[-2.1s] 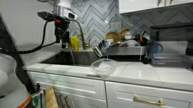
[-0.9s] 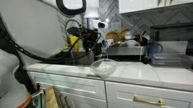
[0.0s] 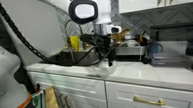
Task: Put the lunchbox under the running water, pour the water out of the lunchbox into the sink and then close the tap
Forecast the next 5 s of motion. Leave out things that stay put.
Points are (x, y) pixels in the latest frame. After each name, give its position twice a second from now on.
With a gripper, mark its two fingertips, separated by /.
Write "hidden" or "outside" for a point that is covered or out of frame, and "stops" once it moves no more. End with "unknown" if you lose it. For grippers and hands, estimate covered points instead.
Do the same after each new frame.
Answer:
clear plastic lunchbox: (104, 68) (104, 68) (104, 68) (101, 66) (91, 56) (76, 46) (70, 42) (68, 45) (66, 49) (67, 53) (69, 53)
gripper: (110, 66)/(101, 60) (114, 72)/(105, 66) (111, 76)/(107, 73) (109, 75)/(108, 74) (102, 63)/(101, 63) (85, 48)/(84, 48) (80, 46)/(79, 46) (79, 47)/(78, 46) (72, 54)/(71, 54) (74, 56)/(73, 56) (76, 56)/(75, 56)

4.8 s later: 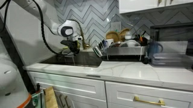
clear plastic lunchbox: (68, 53) (69, 53) (71, 53) (76, 53) (81, 46) (83, 41) (86, 35) (88, 34) (89, 38) (90, 41) (85, 40)
gripper: (75, 56)/(75, 56) (76, 56)/(75, 56) (77, 56)/(77, 56) (84, 53)/(84, 53) (89, 42)/(88, 43) (88, 34)/(88, 35) (90, 26)/(90, 26) (90, 23)/(90, 24) (92, 29)/(92, 29) (96, 35)/(96, 35) (93, 37)/(93, 37)

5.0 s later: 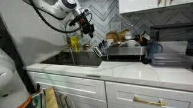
clear plastic lunchbox: (85, 40) (86, 41) (88, 42) (90, 44) (95, 51) (101, 61) (105, 68) (106, 70) stops
gripper: (93, 37)/(93, 37) (91, 39)/(90, 39) (92, 42)/(91, 42) (102, 46)/(101, 45) (107, 55)/(106, 55) (113, 66)/(112, 66) (118, 74)/(117, 73) (122, 71)/(114, 69) (124, 48)/(111, 50) (101, 32)/(91, 33) (89, 35)/(82, 32)

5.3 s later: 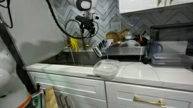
gripper: (90, 37)/(83, 34) (88, 38)/(82, 34) (87, 41)/(82, 36) (89, 40)/(84, 35) (90, 40)/(85, 35) (89, 41)/(85, 36) (89, 41)/(85, 36) (89, 41)/(84, 36) (87, 41)/(83, 36) (90, 40)/(84, 35) (90, 37)/(84, 33)

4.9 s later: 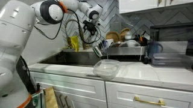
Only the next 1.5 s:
gripper: (90, 37)/(84, 33) (91, 34)/(84, 30) (90, 28)/(82, 25) (86, 26)/(78, 22)

